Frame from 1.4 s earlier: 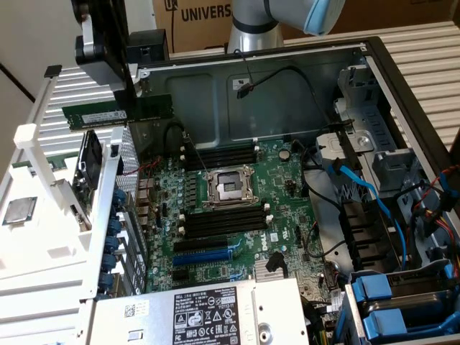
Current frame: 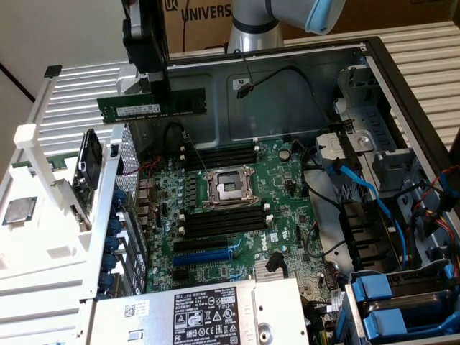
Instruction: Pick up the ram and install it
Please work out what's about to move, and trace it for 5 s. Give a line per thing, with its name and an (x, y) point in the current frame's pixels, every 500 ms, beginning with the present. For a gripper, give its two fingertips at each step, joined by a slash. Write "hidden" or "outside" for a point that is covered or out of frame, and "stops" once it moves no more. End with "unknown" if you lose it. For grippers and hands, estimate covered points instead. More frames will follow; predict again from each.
green RAM stick: (152, 106) (168, 106) (184, 107) (201, 108) (217, 109) (217, 109) (217, 109) (217, 109) (217, 109) (218, 110) (218, 113)
black robot gripper: (162, 103)/(162, 99) (178, 103)/(178, 100) (194, 104)/(194, 101) (211, 105)/(210, 101) (227, 106)/(226, 102) (227, 106)/(226, 102) (227, 106)/(226, 102) (227, 106)/(226, 102) (227, 106)/(226, 102) (227, 107)/(226, 104) (228, 110)/(227, 106)

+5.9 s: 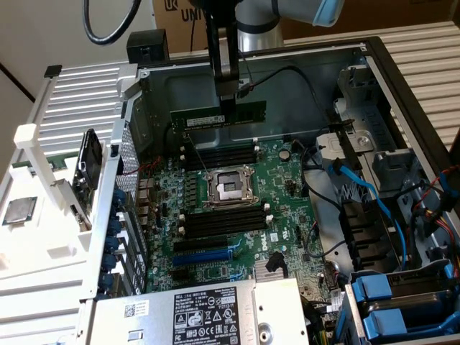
green RAM stick: (218, 117) (220, 125) (221, 134) (224, 139) (225, 140) (226, 145) (226, 151) (227, 158) (227, 164) (227, 171) (227, 179)
black robot gripper: (229, 114)/(228, 111) (230, 123)/(229, 119) (231, 133)/(230, 129) (234, 137)/(233, 133) (234, 139)/(234, 135) (235, 143)/(234, 140) (235, 149)/(235, 146) (236, 156)/(235, 152) (236, 162)/(236, 159) (236, 170)/(236, 166) (236, 178)/(235, 174)

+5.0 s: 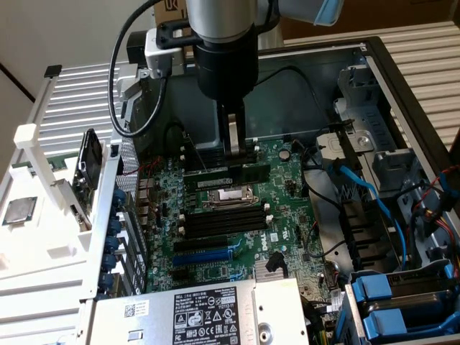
green RAM stick: (227, 179) (227, 180) (227, 182) (226, 186) (226, 195) (226, 202) (226, 206) (226, 209) stops
black robot gripper: (236, 178)/(235, 174) (235, 179)/(235, 175) (234, 181)/(234, 177) (234, 185)/(233, 181) (234, 194)/(233, 191) (233, 201)/(233, 197) (233, 205)/(232, 202) (233, 208)/(232, 205) stops

